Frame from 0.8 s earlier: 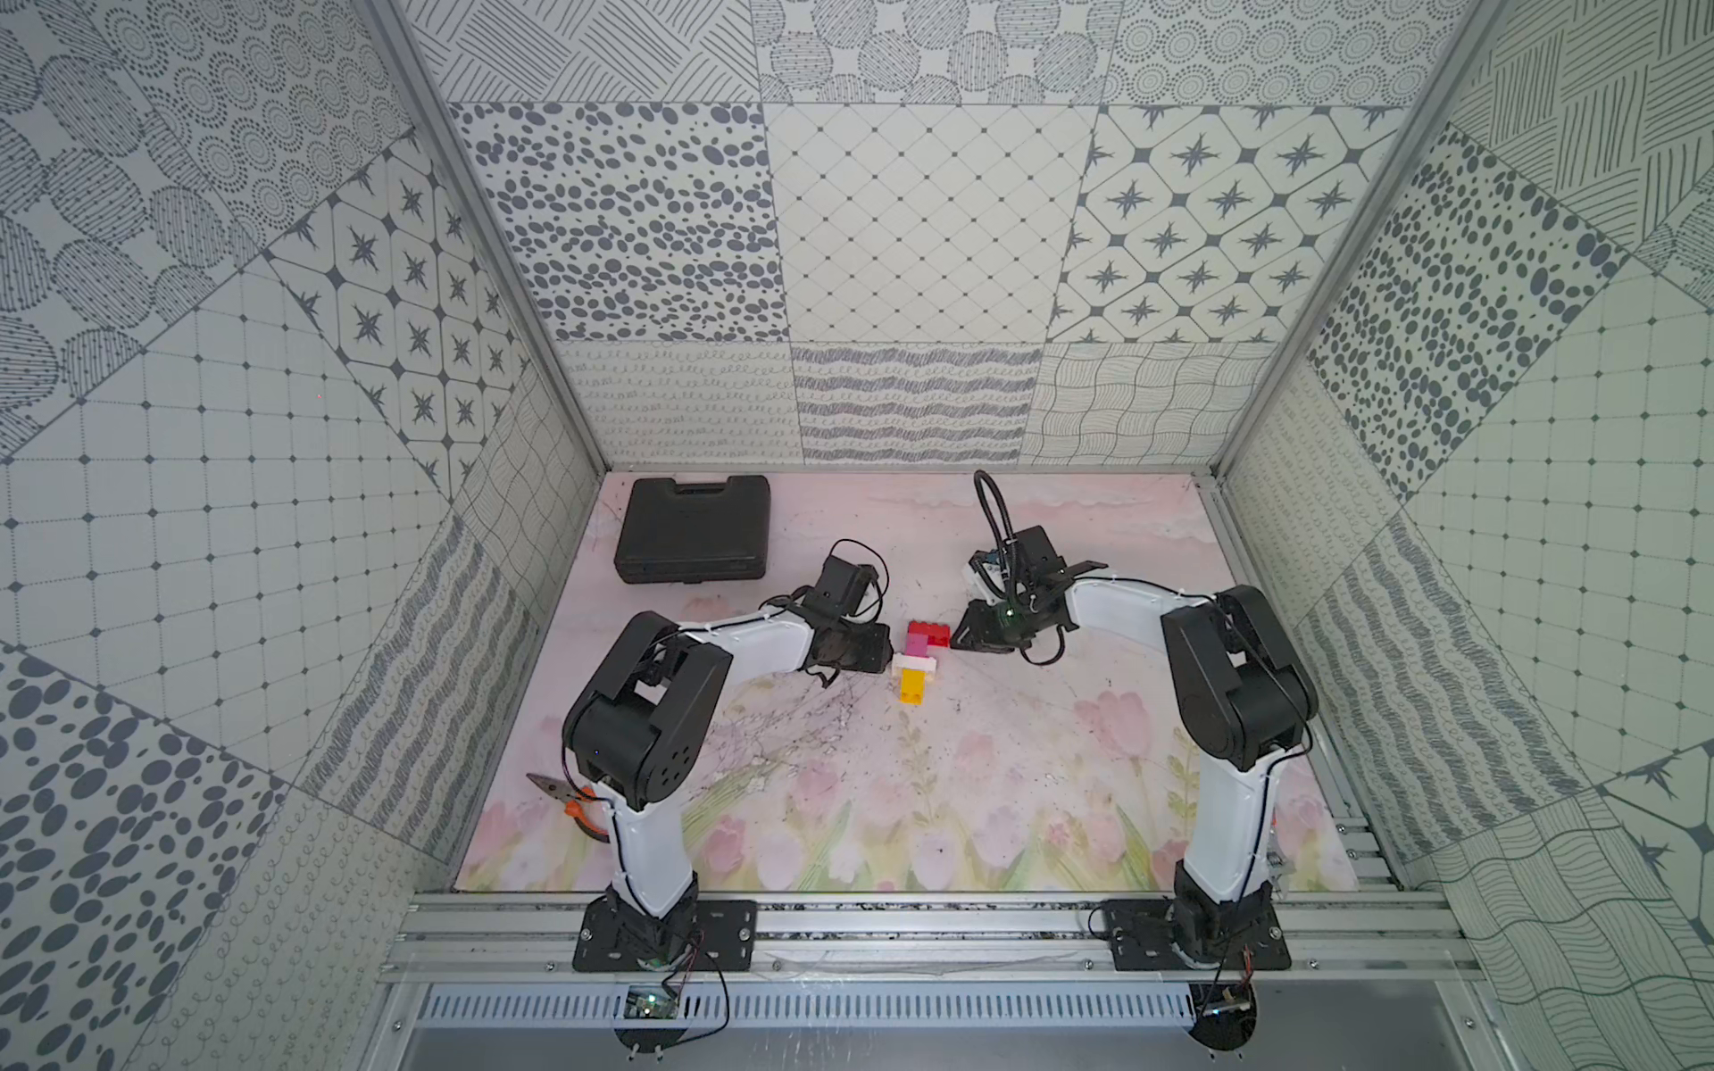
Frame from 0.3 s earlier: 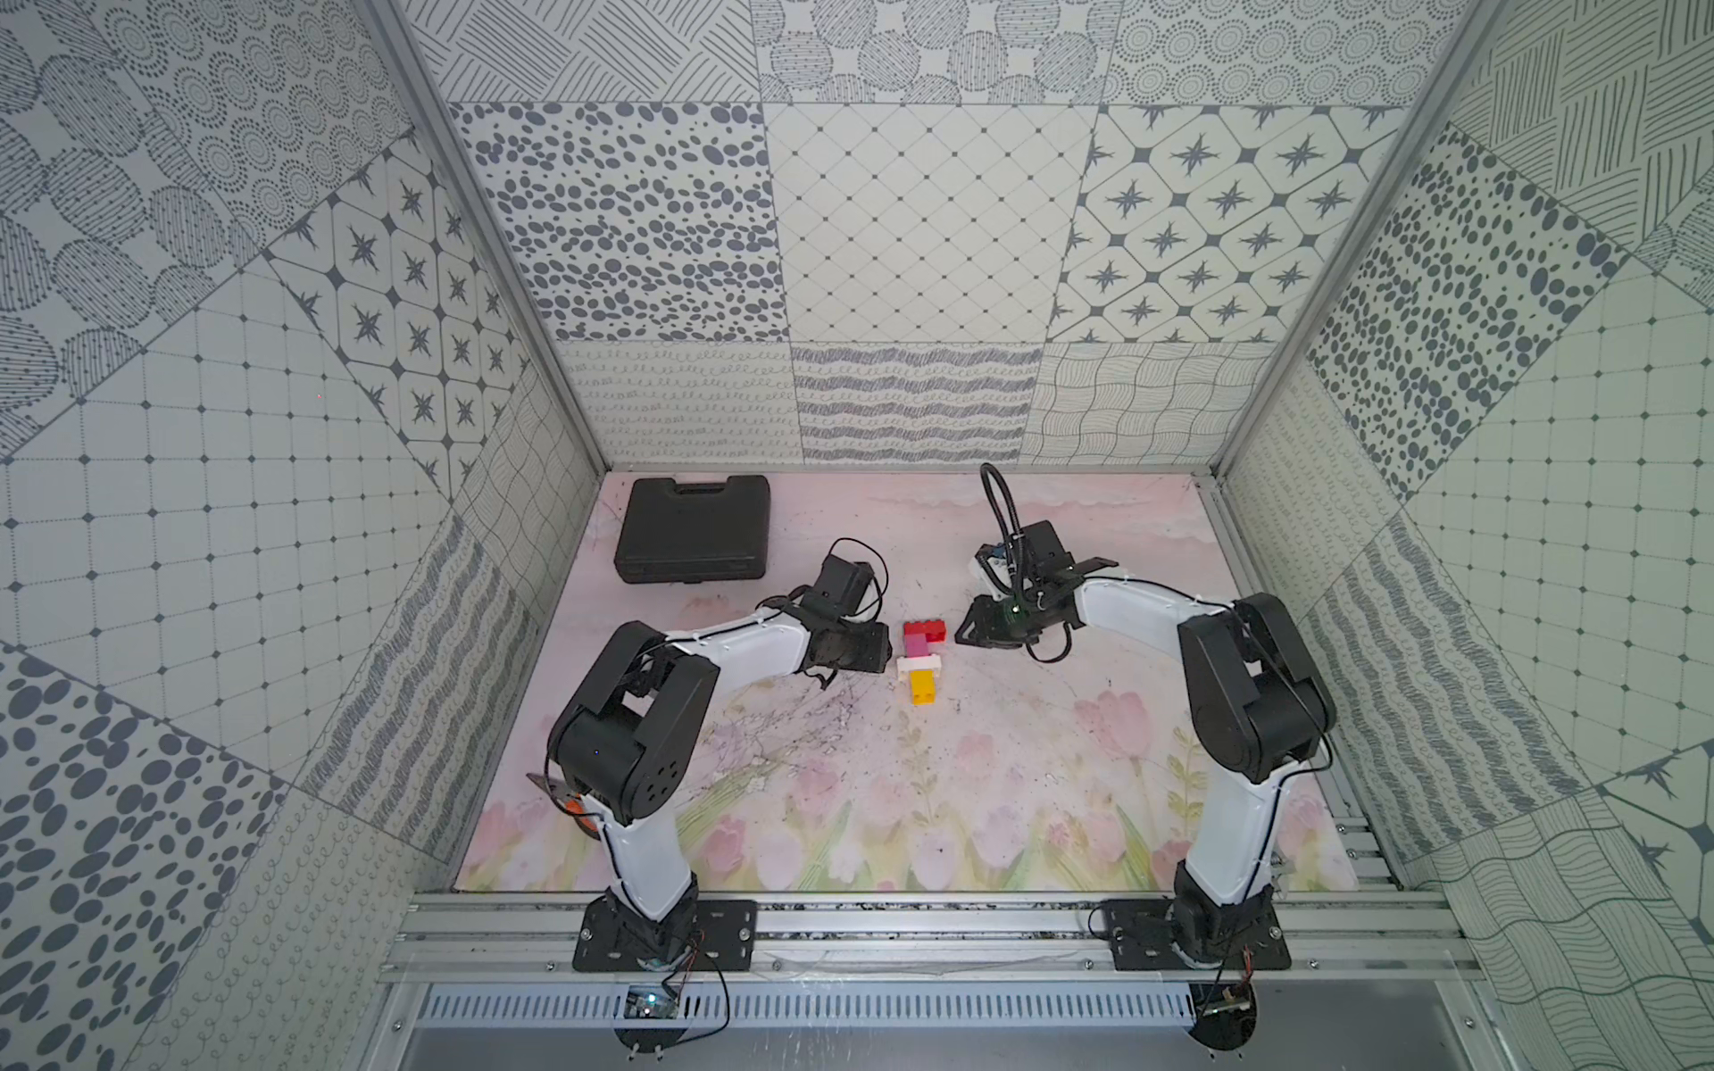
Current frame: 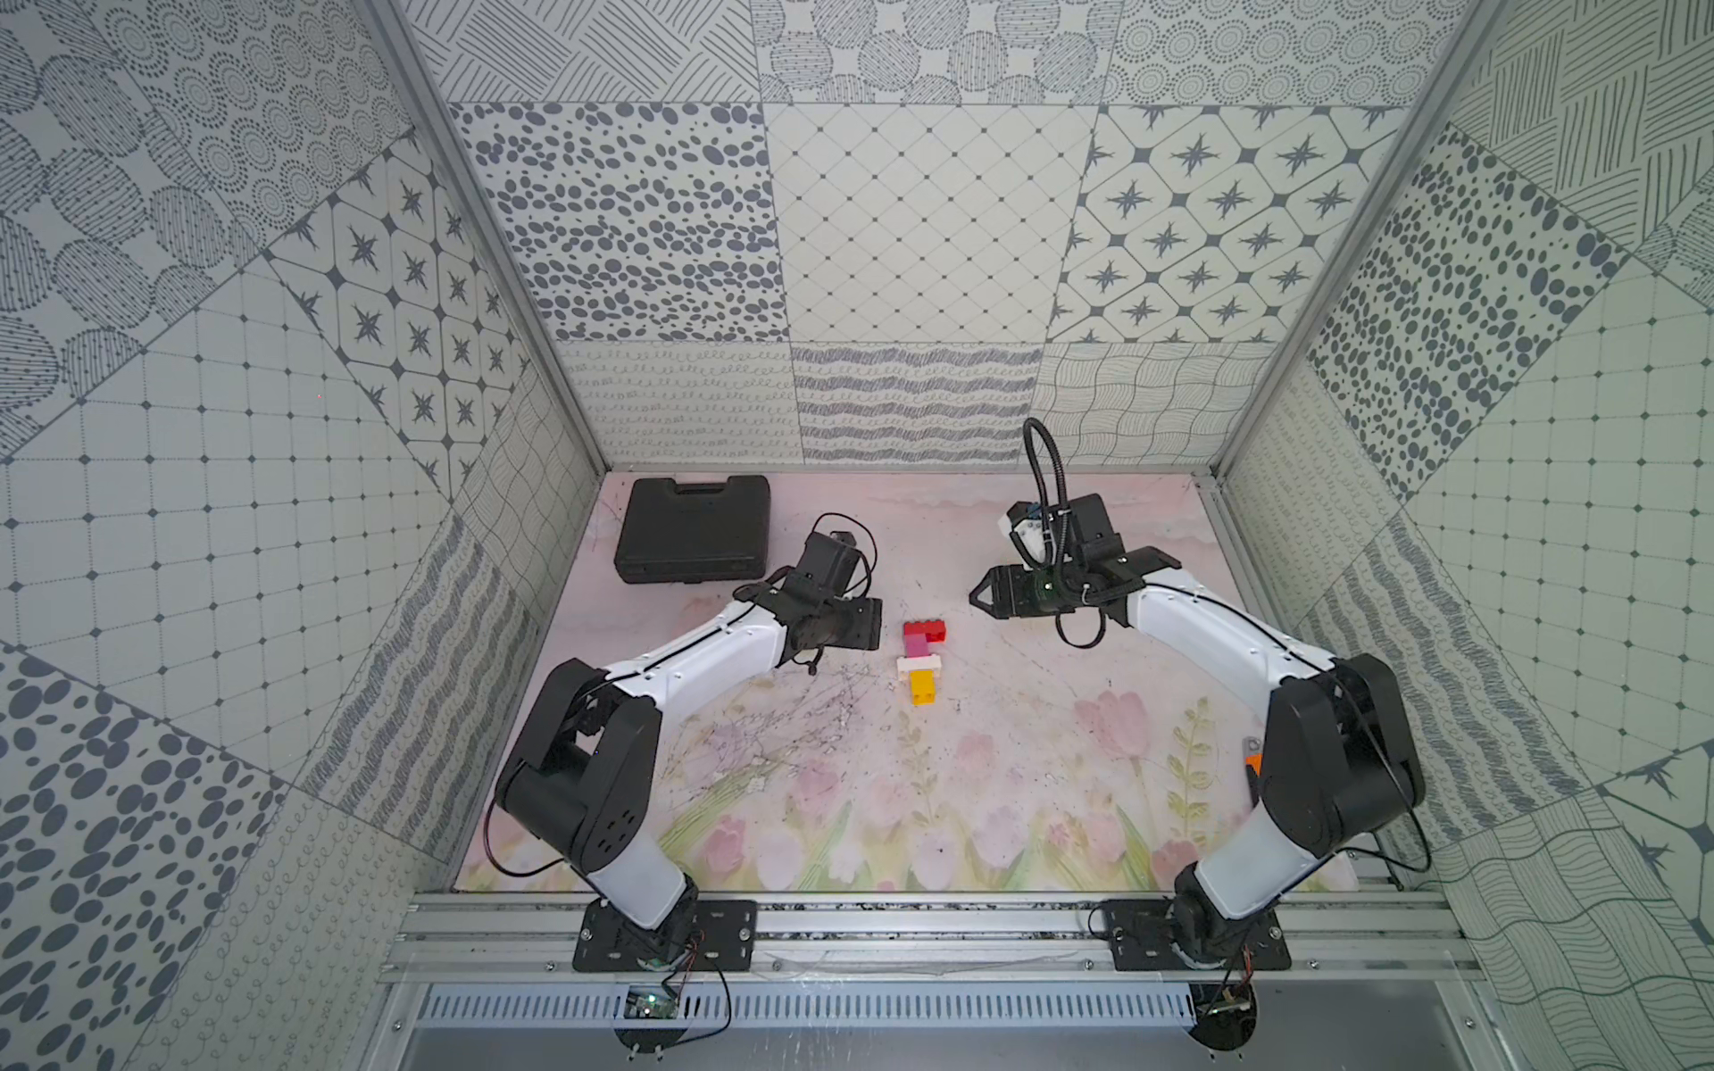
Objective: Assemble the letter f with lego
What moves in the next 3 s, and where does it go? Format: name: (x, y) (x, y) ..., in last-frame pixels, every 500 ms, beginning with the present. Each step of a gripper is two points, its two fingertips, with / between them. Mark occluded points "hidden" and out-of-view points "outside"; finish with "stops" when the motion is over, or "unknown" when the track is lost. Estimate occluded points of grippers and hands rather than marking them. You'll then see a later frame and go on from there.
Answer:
robot's left gripper: (834, 619)/(879, 623) (758, 568)/(828, 569) (715, 560)/(789, 556) (661, 591)/(733, 582) (643, 650)/(709, 640) (664, 640)/(727, 634) (672, 625)/(734, 622)
robot's right gripper: (972, 597)/(1004, 596) (1042, 554)/(1097, 557) (1086, 554)/(1148, 566) (1098, 580)/(1161, 591) (1102, 590)/(1166, 598) (1102, 603)/(1164, 609) (1093, 609)/(1153, 612)

